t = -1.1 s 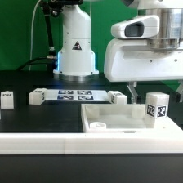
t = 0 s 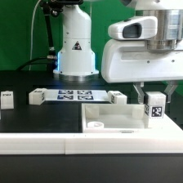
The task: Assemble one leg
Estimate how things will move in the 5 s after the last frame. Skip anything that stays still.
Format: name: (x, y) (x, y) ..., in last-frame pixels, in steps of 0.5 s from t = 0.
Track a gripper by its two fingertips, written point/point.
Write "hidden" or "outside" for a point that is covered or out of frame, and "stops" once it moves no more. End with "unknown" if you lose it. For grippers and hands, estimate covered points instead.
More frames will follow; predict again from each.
white tagged table leg: (155, 111) (156, 111) (156, 111) (157, 111) (157, 111) (157, 111) (157, 111) (154, 111) (149, 111) (145, 111) (140, 111)
white square tabletop: (120, 120) (121, 120) (122, 120) (122, 120) (122, 120) (122, 120) (122, 120) (120, 120) (117, 120) (115, 119) (112, 119)
gripper: (146, 103)/(161, 102) (150, 102)/(165, 104) (153, 102)/(164, 105) (147, 101)/(171, 107) (143, 101)/(178, 104) (142, 103)/(176, 102) (150, 104)/(165, 103) (148, 103)/(164, 103) (141, 102)/(156, 105) (133, 101)/(147, 105) (125, 100)/(155, 107)

